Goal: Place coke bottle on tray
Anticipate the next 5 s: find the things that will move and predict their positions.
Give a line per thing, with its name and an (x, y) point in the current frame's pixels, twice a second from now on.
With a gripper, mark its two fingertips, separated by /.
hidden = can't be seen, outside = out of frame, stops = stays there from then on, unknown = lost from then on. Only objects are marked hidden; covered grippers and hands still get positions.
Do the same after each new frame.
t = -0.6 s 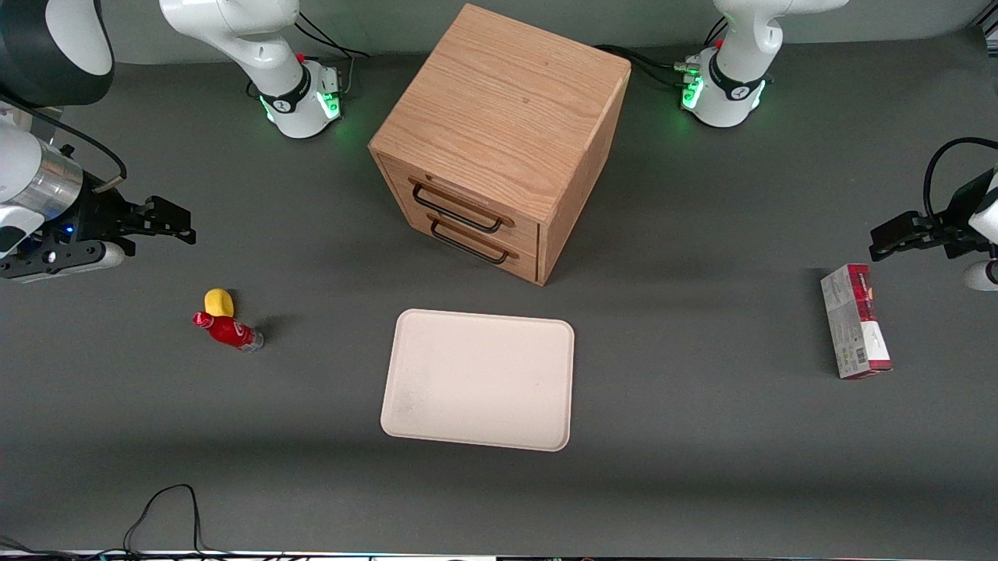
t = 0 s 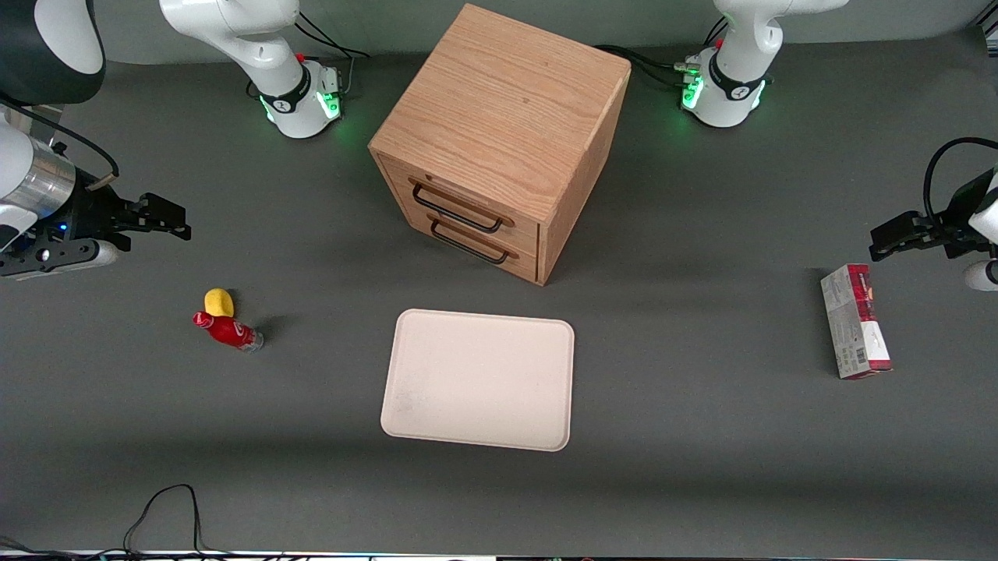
red coke bottle: (229, 332) (229, 332) (229, 332) (229, 332) (229, 332) (229, 332) (229, 332) (229, 332) (229, 332) (209, 319) (159, 287)
gripper: (132, 245)/(187, 235) (131, 246)/(186, 236) (72, 274)/(129, 263) (74, 286)/(129, 273) (141, 319)/(188, 309) (174, 321)/(218, 311) (178, 320)/(222, 311) (182, 321)/(221, 312) (201, 320)/(216, 317) (189, 312)/(204, 308) (95, 253)/(114, 249)

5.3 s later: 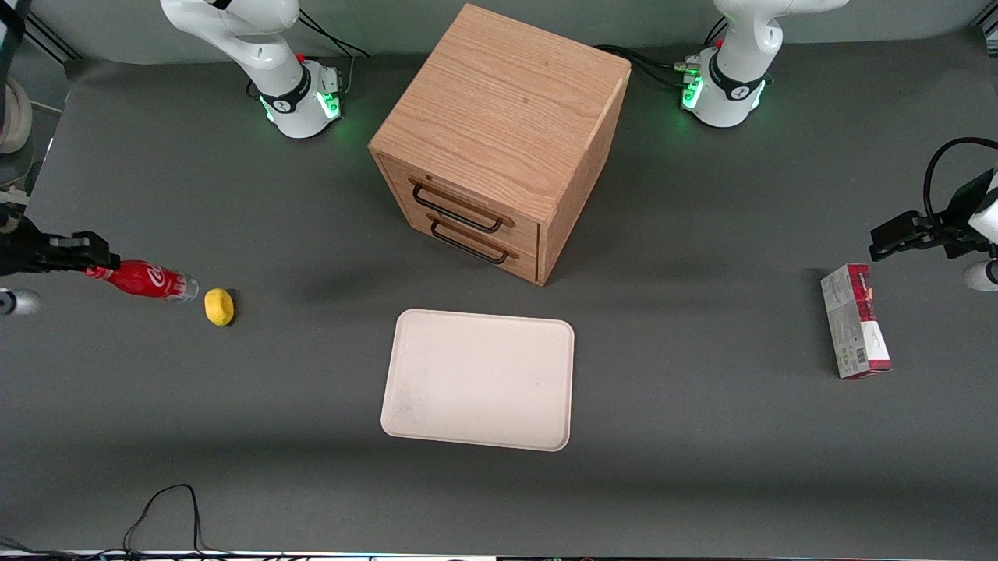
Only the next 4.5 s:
red coke bottle: (147, 280) (264, 343) (375, 390) (391, 396) stops
gripper: (99, 267)/(119, 264) (235, 334)/(253, 336) (357, 377)/(373, 382) (377, 382)/(393, 386) (378, 382)/(394, 386) (364, 380)/(406, 391) (360, 380)/(407, 392) (301, 361)/(351, 370) (199, 278)/(253, 274) (164, 241)/(220, 235)

